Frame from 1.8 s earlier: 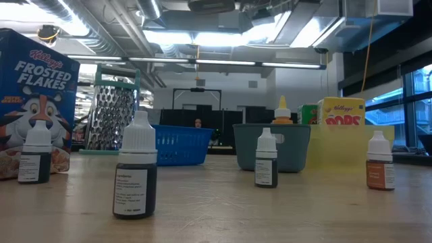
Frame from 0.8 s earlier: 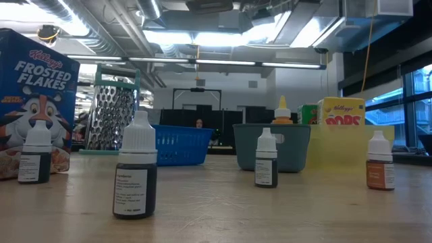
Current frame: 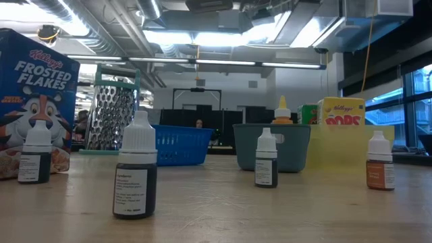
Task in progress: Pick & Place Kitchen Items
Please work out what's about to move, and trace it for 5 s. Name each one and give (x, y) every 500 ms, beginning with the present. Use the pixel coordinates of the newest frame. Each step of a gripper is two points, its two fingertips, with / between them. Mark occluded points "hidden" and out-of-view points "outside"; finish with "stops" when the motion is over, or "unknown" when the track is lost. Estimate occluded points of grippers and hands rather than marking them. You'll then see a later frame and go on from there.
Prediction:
sprinkles jar with red lid: (209, 0) (209, 0) (209, 0) (209, 0) (209, 0) (204, 5) (191, 35) (179, 71) (169, 87) (159, 93) (154, 99)
robot's left gripper: outside outside outside outside outside outside (194, 21)/(191, 8) (185, 59)/(186, 54) (183, 79)/(174, 74) (172, 85)/(156, 79) (167, 82)/(147, 77)
robot's right gripper: outside/(220, 7) outside/(220, 7) outside/(220, 8) outside/(219, 10) outside/(219, 11) (233, 10)/(237, 23) (253, 8)/(258, 12) outside outside outside outside

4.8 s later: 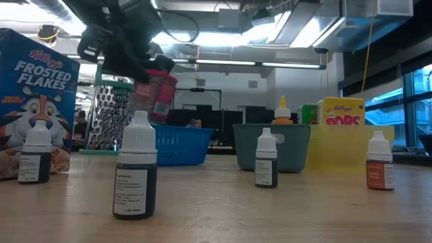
sprinkles jar with red lid: (153, 97) (155, 104) (155, 106) (153, 107) (154, 116) (155, 123) (154, 129) (153, 135) stops
robot's left gripper: (166, 85)/(147, 80) (165, 83)/(144, 79) (168, 93)/(149, 90) (164, 92)/(143, 89) (166, 106)/(146, 103) (165, 113)/(144, 110) (165, 113)/(144, 110) (166, 114)/(142, 110) (167, 113)/(142, 109) (172, 95)/(150, 90) (169, 46)/(151, 37)
robot's right gripper: outside outside outside/(256, 2) outside/(254, 3) outside/(251, 3) (240, 11)/(249, 16) (237, 11)/(247, 17) (236, 11)/(247, 17) (235, 10)/(246, 17) (235, 11)/(246, 17) (253, 8)/(262, 14)

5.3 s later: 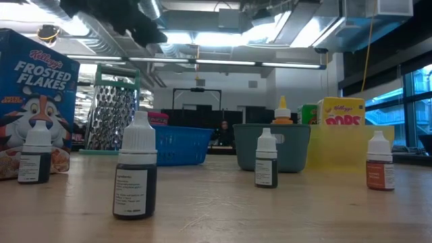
robot's left gripper: (167, 39)/(156, 28) (154, 17)/outside (122, 31)/(110, 9) (80, 58)/(72, 45) (101, 44)/(91, 31) (105, 46)/(95, 35) (112, 57)/(104, 51) (112, 51)/(105, 44) (119, 22)/(115, 13) (116, 18)/(110, 8) (116, 18)/(109, 7)
robot's right gripper: outside outside outside (327, 2)/(326, 12) outside (368, 13)/(344, 38) (392, 77)/(357, 89) (393, 108)/(356, 117) (395, 112)/(357, 122) (402, 107)/(362, 122) (410, 164)/(367, 159)

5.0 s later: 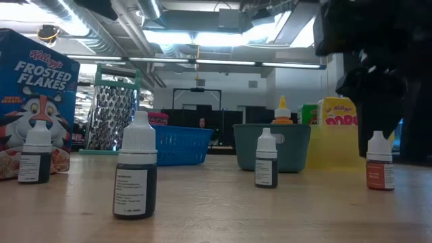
orange food coloring bottle: (380, 162) (380, 162) (380, 162) (380, 162) (378, 161) (364, 131) (318, 73) (278, 56) (288, 76) (297, 105) (299, 123)
robot's left gripper: (116, 18)/(109, 7) (112, 19)/(104, 6) (102, 20)/(87, 1) stops
robot's right gripper: (410, 164)/(367, 159) (400, 176)/(362, 166) (391, 174)/(360, 166) (394, 174)/(372, 170) (387, 172)/(376, 170) (371, 155)/(362, 156) (311, 52)/(310, 58) (281, 66)/(289, 70) (284, 82)/(294, 85) (292, 104)/(303, 106) (289, 121)/(300, 123)

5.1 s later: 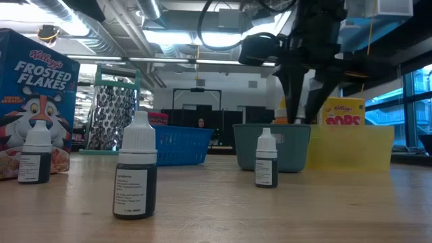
orange food coloring bottle: (300, 126) (292, 147) (291, 151) (290, 152) hidden hidden hidden hidden hidden hidden hidden
robot's right gripper: (292, 124)/(303, 126) (290, 144)/(300, 145) (285, 150)/(296, 152) (283, 150)/(294, 152) (281, 150)/(299, 152) (280, 150)/(298, 152) (281, 150)/(299, 152) (279, 149)/(297, 151) (269, 146)/(285, 148) (257, 142)/(272, 145) (231, 126)/(246, 131)

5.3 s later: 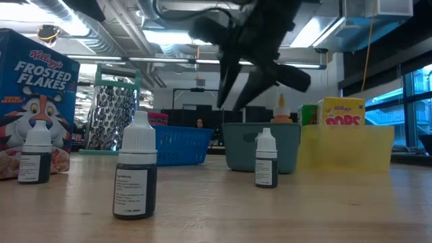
robot's left gripper: (102, 20)/(87, 1) (102, 20)/(87, 1) (102, 20)/(87, 1) (112, 9)/outside outside (101, 10)/outside (62, 31)/(42, 10) (8, 39)/(3, 21) (32, 41)/(22, 25) (46, 43)/(41, 34) (37, 45)/(38, 36)
robot's right gripper: (219, 106)/(232, 111) (197, 53)/(208, 58) (239, 2)/(245, 10) outside outside (267, 15)/(268, 14) (267, 31)/(268, 28) stops

